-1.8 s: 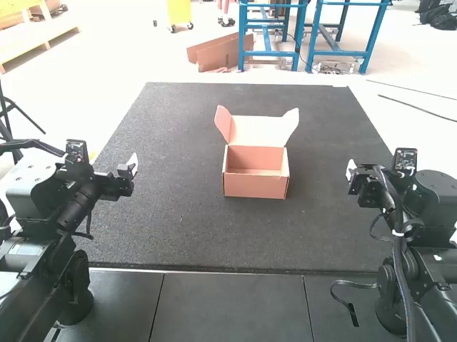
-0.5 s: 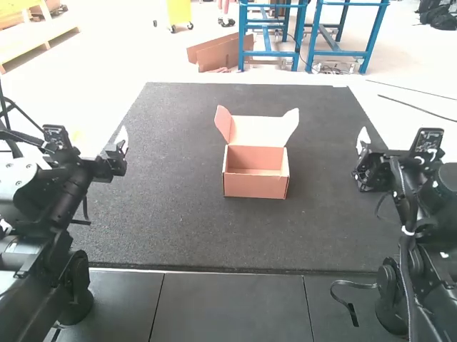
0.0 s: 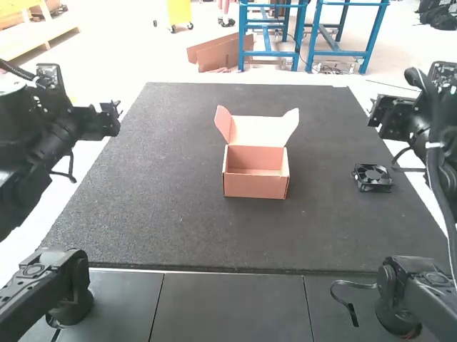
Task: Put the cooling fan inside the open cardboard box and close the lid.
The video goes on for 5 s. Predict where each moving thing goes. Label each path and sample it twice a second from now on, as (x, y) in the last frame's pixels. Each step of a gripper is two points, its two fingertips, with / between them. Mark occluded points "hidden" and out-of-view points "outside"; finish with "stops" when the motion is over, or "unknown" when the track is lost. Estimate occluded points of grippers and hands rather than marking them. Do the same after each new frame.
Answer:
black cooling fan: (373, 178) (373, 178) (373, 178) (373, 178) (373, 178) (373, 178) (373, 178) (373, 178) (373, 180) (352, 168) (300, 136)
robot's left gripper: (78, 103)/(120, 101) (89, 109)/(129, 107) (107, 114)/(145, 115) (108, 113)/(145, 114) (108, 114)/(146, 115) (107, 117)/(145, 118) (106, 118)/(144, 119) (106, 118)/(144, 119) (105, 118)/(143, 119) (102, 108)/(142, 109) (101, 101)/(141, 102)
robot's right gripper: (376, 100)/(422, 104) (363, 140)/(405, 143) (371, 156)/(410, 154) (384, 166)/(419, 165) (390, 166)/(423, 165) (395, 171)/(427, 172) (392, 173)/(422, 174) (390, 180)/(417, 181) (392, 181)/(392, 181) (395, 166)/(395, 166) (343, 80)/(343, 80)

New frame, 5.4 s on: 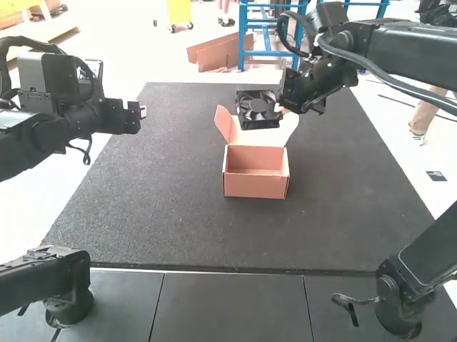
black cooling fan: (258, 110) (252, 143) (255, 166) (254, 173) stops
robot's left gripper: (104, 110)/(142, 111) (103, 110)/(142, 111) (103, 109)/(142, 110) (109, 108)/(147, 108) (146, 110)/(178, 112) (171, 106)/(200, 108) (180, 105)/(208, 107) (195, 112)/(221, 111) (198, 113)/(224, 111) (198, 113)/(224, 111) (204, 117)/(229, 116)
robot's right gripper: (278, 112)/(278, 112) (268, 142)/(268, 142) (260, 154)/(277, 158) (269, 93)/(299, 98) (298, 104)/(327, 106) (286, 100)/(313, 103) (283, 104)/(308, 108) (281, 108)/(303, 112) (286, 112)/(298, 114) (293, 112)/(293, 112) (291, 112)/(291, 112)

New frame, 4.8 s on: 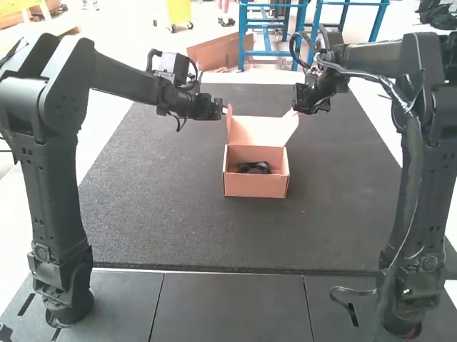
cardboard box with hinged lid: (258, 153) (257, 152) (257, 150) (257, 151) (256, 152) (256, 155) (256, 157) (255, 162) (255, 163) (255, 164) (255, 169)
robot's left gripper: (199, 114)/(225, 112) (203, 122)/(229, 121) (202, 111)/(228, 110) (202, 127)/(228, 126) (199, 125)/(226, 125) (198, 128)/(225, 128) (202, 133)/(228, 132) (203, 137)/(228, 135) (197, 106)/(223, 104) (213, 97)/(240, 96) (216, 130)/(242, 131)
robot's right gripper: (293, 113)/(293, 113) (286, 112)/(286, 112) (289, 121)/(289, 121) (293, 127)/(293, 127) (288, 136)/(288, 136) (286, 149)/(286, 149) (286, 152)/(286, 152) (283, 163)/(283, 163) (278, 148)/(307, 145) (337, 111)/(375, 108) (339, 122)/(376, 119)

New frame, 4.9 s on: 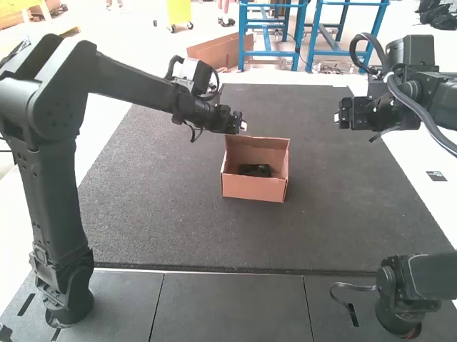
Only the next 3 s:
robot's left gripper: (217, 125)/(243, 125) (211, 148)/(237, 150) (206, 130)/(233, 133) (183, 60)/(216, 65) (132, 85)/(170, 89) (111, 130)/(150, 133) (104, 147)/(142, 147)
robot's right gripper: (341, 120)/(378, 117) (335, 122)/(370, 120) (333, 119)/(368, 119) (332, 84)/(368, 84) (361, 84)/(404, 84) (371, 126)/(417, 127) (356, 158)/(398, 159)

